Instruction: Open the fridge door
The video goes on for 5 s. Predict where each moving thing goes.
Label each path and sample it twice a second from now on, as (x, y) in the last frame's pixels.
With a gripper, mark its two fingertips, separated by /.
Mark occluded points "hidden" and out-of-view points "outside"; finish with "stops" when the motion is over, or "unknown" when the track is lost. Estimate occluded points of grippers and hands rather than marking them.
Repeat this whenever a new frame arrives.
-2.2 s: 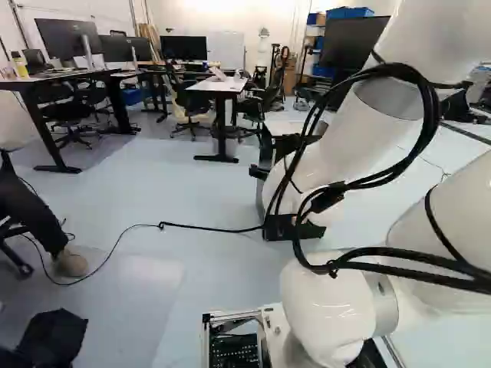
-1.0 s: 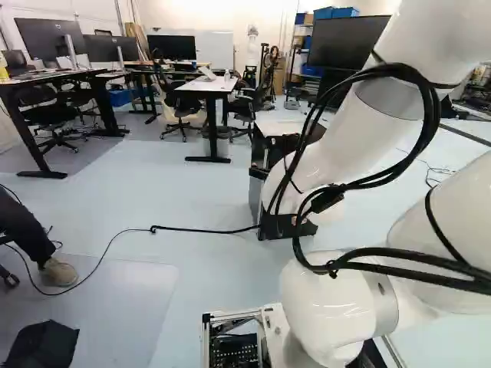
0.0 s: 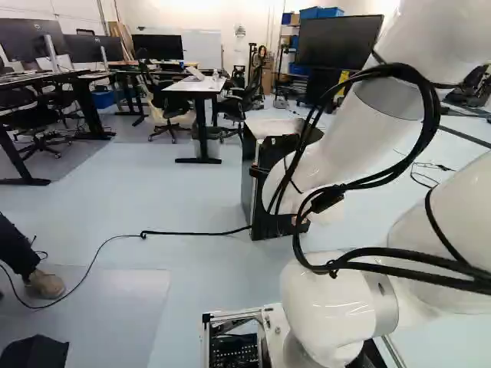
gripper: (288, 153)/(317, 153) (287, 153)/(316, 153) (280, 150)/(308, 150) (266, 147)/(294, 147) (256, 146)/(282, 146) (249, 145)/(272, 147) (247, 145)/(266, 149) (246, 145)/(263, 152) (246, 145)/(261, 153) (246, 145)/(261, 154) (248, 148)/(260, 157)

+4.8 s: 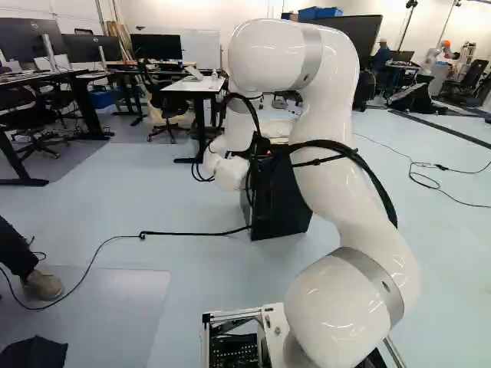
gripper: (247, 146)/(260, 156) (249, 149)/(259, 160) (252, 152)/(259, 163) (252, 152)/(259, 164) (253, 152)/(259, 164) (253, 152)/(260, 163) (254, 151)/(260, 163) (255, 151)/(261, 162) (258, 150)/(263, 161) stops

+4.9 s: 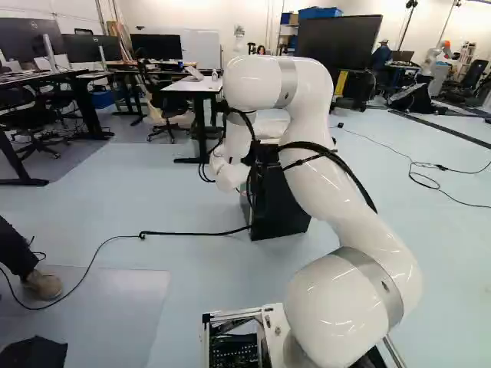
black mini fridge door: (288, 190) (288, 190) (288, 190) (291, 192) (296, 199) (300, 202) (303, 205) (306, 208) (305, 207) (305, 207) (308, 208)
gripper: (260, 149)/(265, 161) (260, 149)/(265, 161) (261, 149)/(265, 161) (266, 153)/(270, 165) (277, 163)/(280, 175) (283, 171)/(286, 184) (290, 180)/(292, 193) (294, 185)/(296, 199) (292, 181)/(294, 195) (291, 178)/(294, 191) (296, 176)/(298, 190)

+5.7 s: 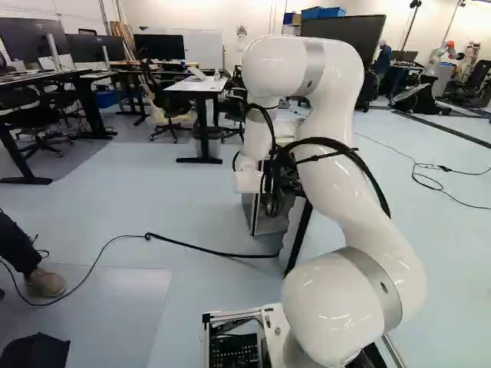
black mini fridge door: (314, 211) (322, 213) (332, 215) (341, 216) (348, 217) (354, 217) (359, 216) stops
black cable: (134, 236) (139, 239) (145, 242) (153, 248) (156, 251) (162, 257) (168, 263) (170, 266) stops
gripper: (304, 175)/(304, 189) (315, 176)/(314, 189) (329, 177)/(325, 190) (341, 177)/(336, 189) (348, 176)/(341, 189) (357, 173)/(350, 185) (367, 171)/(359, 182) (369, 171)/(361, 182) (366, 171)/(359, 182) (356, 169)/(350, 181) (347, 166)/(344, 178)

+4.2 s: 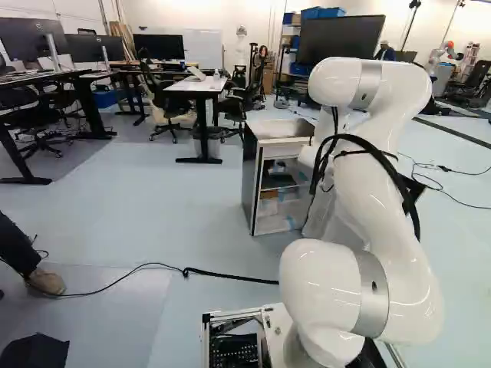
gripper: (362, 171)/(356, 182) (351, 168)/(347, 180) (344, 164)/(343, 177) (339, 163)/(340, 176) (334, 161)/(338, 175) (330, 157)/(337, 169) (326, 152)/(335, 164) (320, 148)/(333, 159) (308, 147)/(327, 155) (297, 149)/(322, 153) (290, 151)/(318, 153)

